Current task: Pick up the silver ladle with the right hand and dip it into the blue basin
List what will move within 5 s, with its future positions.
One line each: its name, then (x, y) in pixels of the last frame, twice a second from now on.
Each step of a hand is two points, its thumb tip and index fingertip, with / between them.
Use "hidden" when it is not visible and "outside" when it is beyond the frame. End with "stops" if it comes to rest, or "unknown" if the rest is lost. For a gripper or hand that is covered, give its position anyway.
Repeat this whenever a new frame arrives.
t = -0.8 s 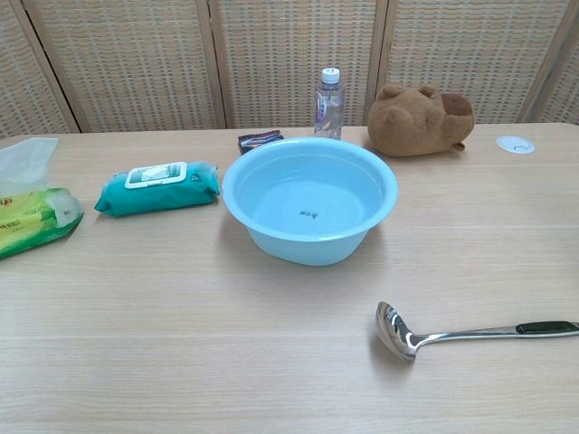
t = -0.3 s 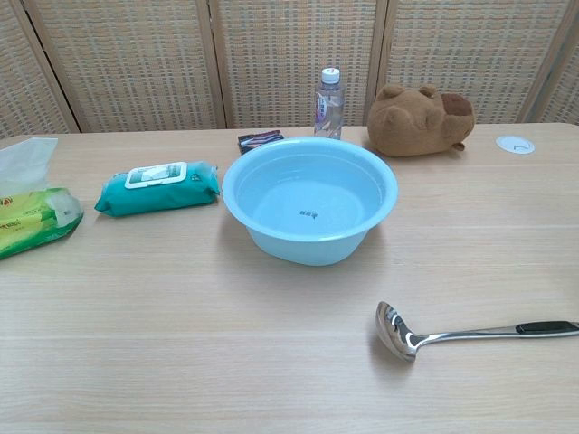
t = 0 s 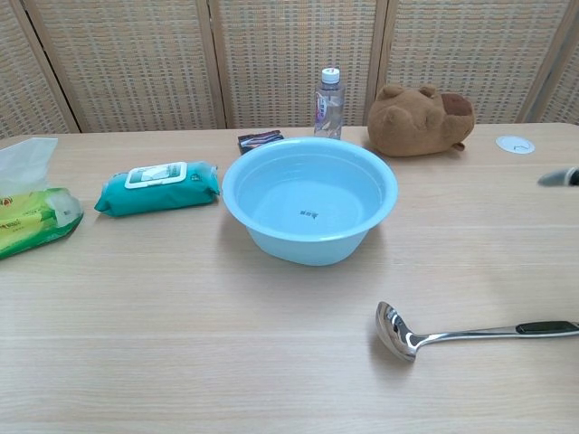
silver ladle: (472, 334) (472, 334) (472, 334) (472, 334) (472, 334) (472, 334) (470, 318) (465, 290) (448, 227) (410, 143) (377, 136)
right robot hand: (577, 235)/(538, 182) (546, 314)/(516, 273) (538, 338)/(516, 304) (532, 341)/(519, 317) (529, 340)/(519, 322) (527, 339)/(518, 325) (536, 313)/(526, 298) (539, 276)/(528, 261) (522, 208)/(510, 194) (474, 120)/(465, 110) (429, 111)/(421, 101)

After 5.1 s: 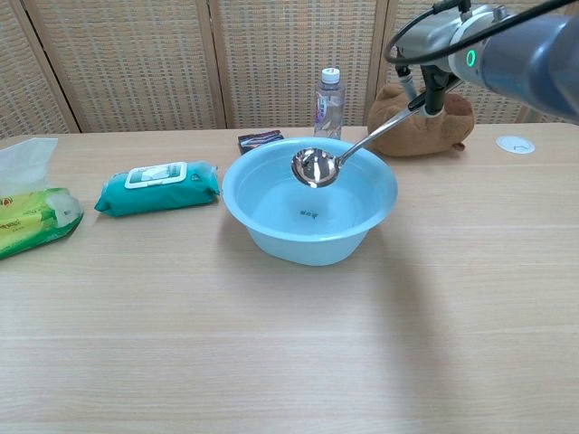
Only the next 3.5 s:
silver ladle: (372, 137) (368, 153) (372, 163) (380, 190) (382, 181) (371, 146) (377, 118) (377, 97)
right robot hand: (422, 112)/(414, 101) (412, 122)/(404, 113) (408, 137)/(401, 128) (420, 168)/(412, 156) (425, 159)/(421, 147) (413, 126)/(410, 116) (417, 96)/(413, 86) (418, 74)/(414, 64)

